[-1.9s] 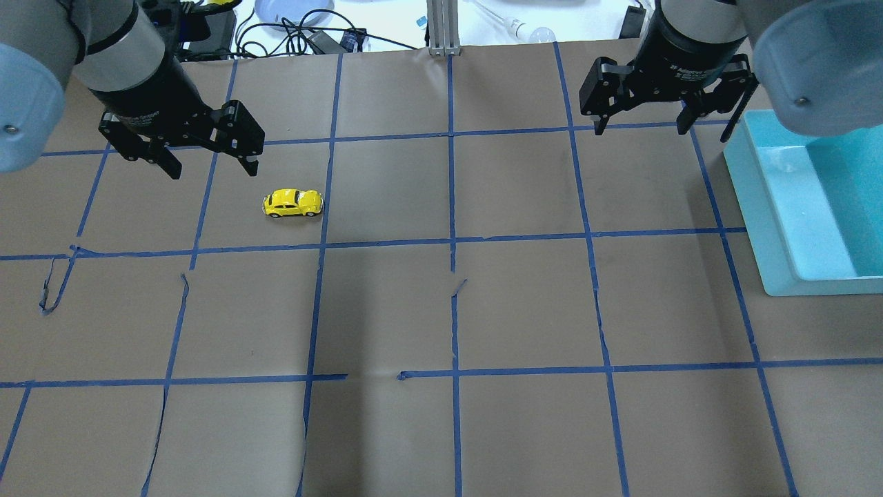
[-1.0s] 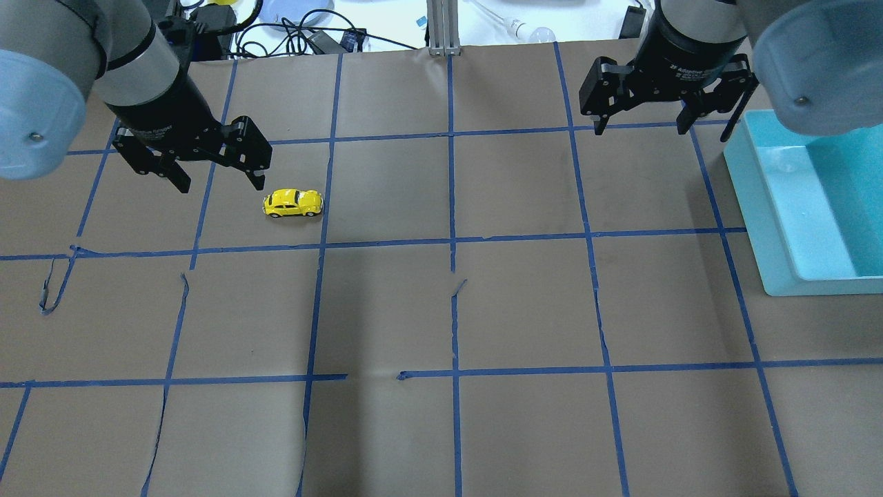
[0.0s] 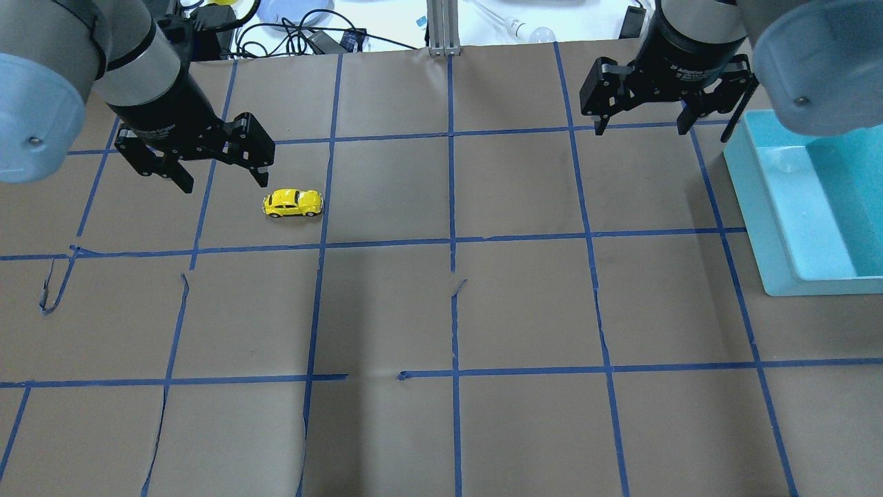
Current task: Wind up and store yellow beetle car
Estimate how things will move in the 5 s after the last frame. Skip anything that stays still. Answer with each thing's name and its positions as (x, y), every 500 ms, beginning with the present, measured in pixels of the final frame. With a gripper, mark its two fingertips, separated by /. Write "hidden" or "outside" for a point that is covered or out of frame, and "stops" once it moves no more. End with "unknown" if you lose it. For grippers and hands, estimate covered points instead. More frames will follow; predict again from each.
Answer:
robot's left gripper: (196, 188)/(264, 181) (194, 187)/(262, 181) (195, 191)/(263, 187) (193, 188)/(261, 183) (189, 184)/(258, 178) (187, 186)/(256, 173) (180, 186)/(245, 157) (202, 188)/(248, 143) (240, 172)/(268, 126) (260, 189)/(279, 146) (271, 211)/(286, 172)

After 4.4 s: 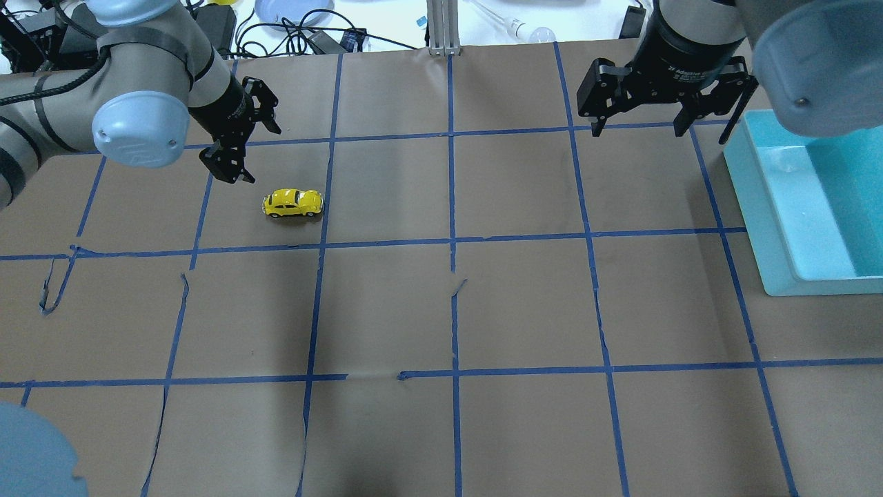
yellow beetle toy car: (292, 203) (292, 203) (293, 203) (293, 202) (293, 198) (309, 186) (328, 181) (334, 191) (329, 195) (320, 199) (305, 201)
robot's left gripper: (257, 183)/(279, 140) (268, 207)/(284, 167) (278, 218)/(291, 181) (285, 220)/(296, 184) (289, 206)/(294, 188) (299, 198)/(304, 179) (329, 196)/(332, 177) (332, 202)/(335, 184) (327, 206)/(331, 188) (317, 210)/(321, 192) (299, 211)/(303, 193)

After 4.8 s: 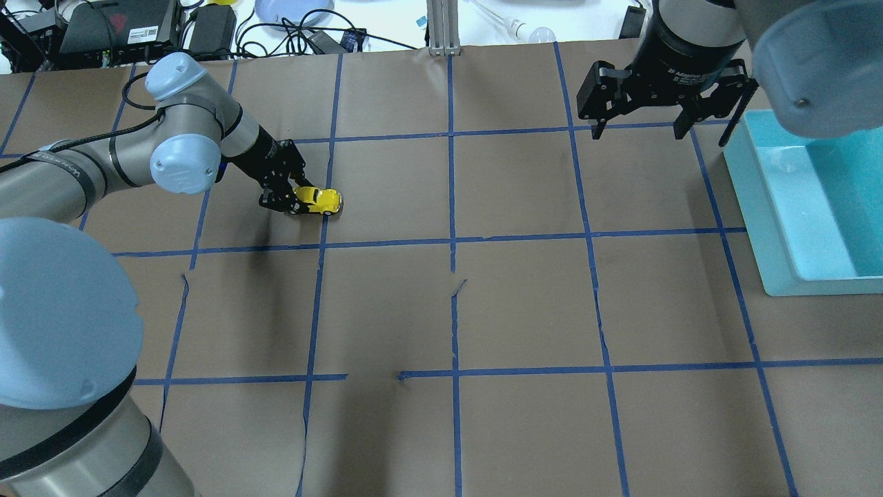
yellow beetle toy car: (313, 200) (294, 202) (276, 204) (277, 205) (318, 208) (467, 213) (616, 217) (709, 218) stops
robot's left gripper: (307, 210)/(311, 192) (289, 214)/(294, 196) (273, 216)/(278, 198) (269, 215)/(274, 196) (252, 200)/(264, 161) (223, 185)/(252, 146) (179, 161)/(229, 131) (162, 146)/(224, 124) (178, 152)/(243, 142) (166, 154)/(232, 154) (158, 152)/(225, 156)
robot's right gripper: (598, 132)/(674, 132) (598, 132)/(674, 132) (598, 132)/(674, 132) (598, 132)/(673, 132) (598, 132)/(673, 132) (598, 133)/(673, 133) (599, 133)/(674, 133) (592, 141)/(665, 142) (589, 143)/(660, 143) (582, 166)/(645, 155) (567, 207)/(610, 180)

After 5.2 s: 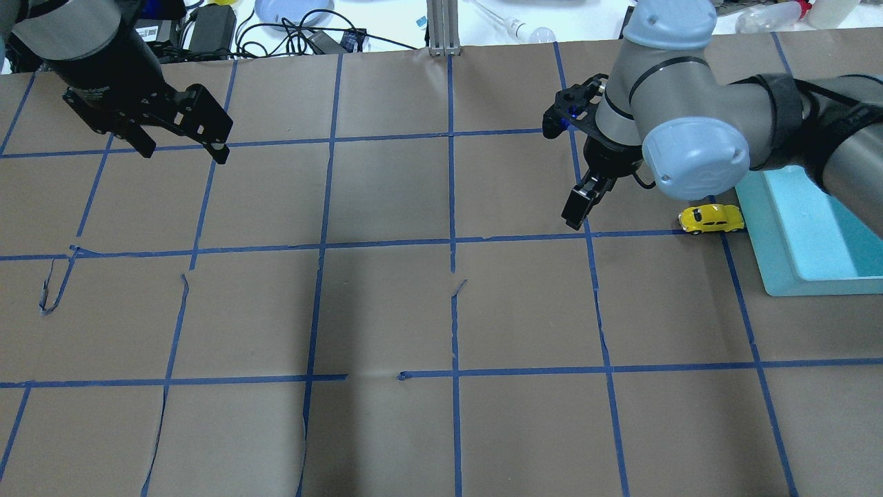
yellow beetle toy car: (712, 218) (712, 218) (712, 218) (712, 218) (712, 218) (708, 219) (686, 198) (731, 172) (817, 170) (827, 194) (819, 206)
robot's left gripper: (157, 152)/(224, 157) (171, 151)/(238, 158) (182, 151)/(248, 161) (185, 152)/(251, 162) (186, 156)/(252, 167) (187, 162)/(253, 173) (186, 165)/(252, 177) stops
robot's right gripper: (576, 223)/(606, 187) (648, 231)/(645, 187) (702, 227)/(683, 187) (720, 236)/(703, 198) (716, 237)/(702, 200) (708, 228)/(700, 208) (678, 213)/(671, 194) (709, 174)/(703, 155) (814, 162)/(806, 142) (835, 193)/(828, 175) (819, 209)/(812, 191)

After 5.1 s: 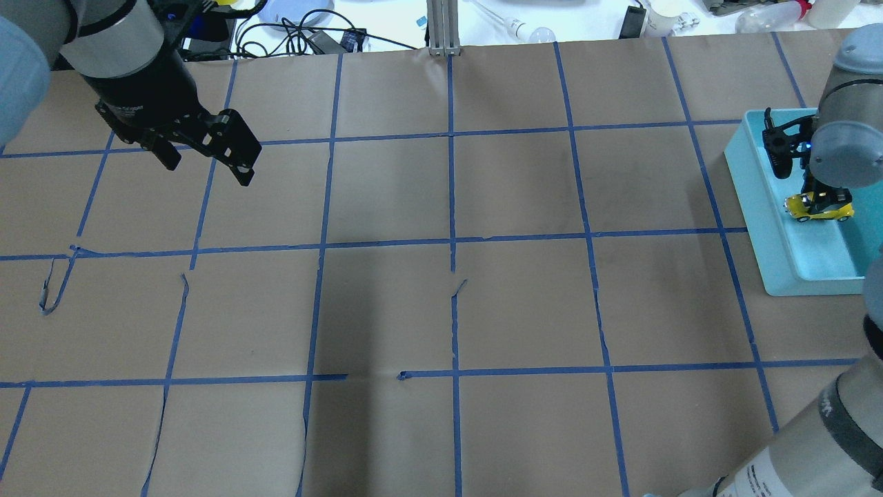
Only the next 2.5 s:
robot's right gripper: (819, 209)/(812, 191) (838, 196)/(827, 157) outside/(881, 98) outside (731, 143)/(789, 106) (611, 133)/(683, 121)

